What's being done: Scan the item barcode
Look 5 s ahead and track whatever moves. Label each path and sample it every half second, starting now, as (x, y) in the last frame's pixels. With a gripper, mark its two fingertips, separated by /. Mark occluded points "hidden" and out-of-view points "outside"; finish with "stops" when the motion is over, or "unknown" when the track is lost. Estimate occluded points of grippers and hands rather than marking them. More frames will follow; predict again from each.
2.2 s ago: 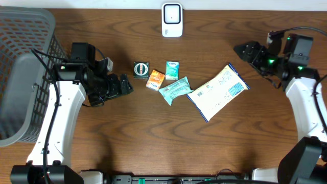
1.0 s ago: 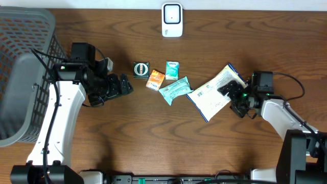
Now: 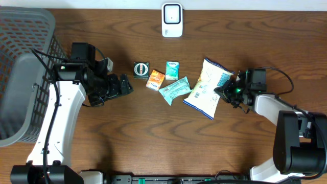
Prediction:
white and yellow snack bag: (209, 88) (213, 79) (209, 63) (196, 64) (184, 64) (185, 66) (186, 67) (186, 68) (186, 69) (183, 71) (204, 72)
robot's right gripper: (216, 91)/(216, 91) (222, 76)/(222, 76) (218, 62)/(218, 62) (201, 68)/(201, 68) (193, 64)/(193, 64) (194, 67)/(194, 67) (195, 68)/(195, 68) (195, 69)/(195, 69) (195, 69)/(195, 69) (192, 71)/(192, 71) (196, 59)/(196, 59)

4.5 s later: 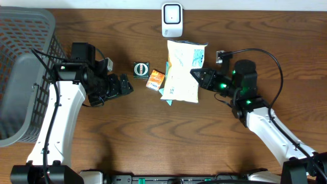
white and yellow snack bag: (183, 71) (204, 72) (225, 73) (238, 75) (222, 83) (218, 85) (219, 84) (219, 83) (209, 53) (185, 14) (174, 6)
robot's right gripper: (192, 71)/(192, 71) (196, 59)/(196, 59) (242, 56)/(242, 56) (247, 70)/(247, 70) (205, 75)/(221, 72) (199, 59)/(225, 57) (208, 80)/(230, 79) (215, 84)/(219, 84) (206, 48)/(206, 48) (187, 5)/(187, 5) outside

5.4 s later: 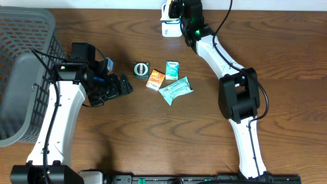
white and yellow snack bag: (173, 7) (179, 12) (238, 18) (295, 49) (296, 58) (296, 58) (299, 58) (303, 59) (305, 59) stops
robot's right gripper: outside (181, 6)/(181, 6) (253, 15)/(253, 15) (294, 41)/(321, 46) (272, 39)/(273, 39) (270, 53)/(270, 53) (293, 70)/(293, 70) (281, 52)/(281, 52) (280, 54)/(280, 54) (299, 63)/(299, 63) (270, 38)/(275, 39)

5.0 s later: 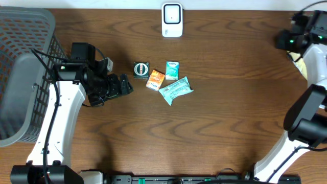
mint green wipes packet: (176, 90) (176, 90) (176, 90) (176, 91) (182, 84) (184, 82) (184, 82) (183, 79) (183, 76) (185, 61) (182, 52)
robot's right gripper: (270, 38)/(275, 39) (202, 63)/(214, 67) (175, 89)/(187, 88) (168, 100)/(180, 100) (188, 90)/(200, 92) (179, 78)/(198, 81) (183, 75)/(195, 77) (183, 79)/(188, 80) (183, 76)/(183, 76) (187, 55)/(187, 55) (176, 52)/(176, 52)

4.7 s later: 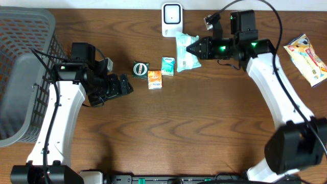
mint green wipes packet: (187, 52) (178, 52) (174, 54) (174, 56) (176, 57) (177, 57) (189, 59) (218, 63) (227, 79) (230, 85) (230, 85)
robot's right gripper: (187, 48)/(187, 48) (175, 52)/(175, 52) (172, 52)/(172, 52) (175, 52)/(175, 52) (175, 52)/(175, 52) (178, 54)/(178, 54) (182, 56)/(182, 56) (219, 60)/(219, 60) (228, 78)/(228, 78) (203, 89)/(209, 86) (195, 81)/(210, 75)

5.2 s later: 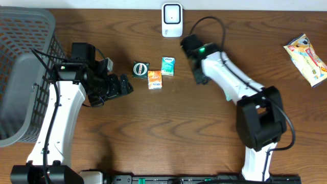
mint green wipes packet: (230, 85) (230, 85) (230, 85) (230, 84) (239, 80) (230, 82) (216, 84) (208, 84) (224, 78) (233, 82) (233, 87)
robot's right gripper: (205, 76)/(220, 71) (226, 72)/(245, 72) (231, 77)/(244, 78) (231, 82)/(231, 82) (238, 77)/(238, 77) (226, 77)/(226, 77) (214, 84)/(221, 83) (205, 85)/(205, 85) (230, 77)/(230, 77) (238, 83)/(238, 83) (208, 89)/(226, 86)

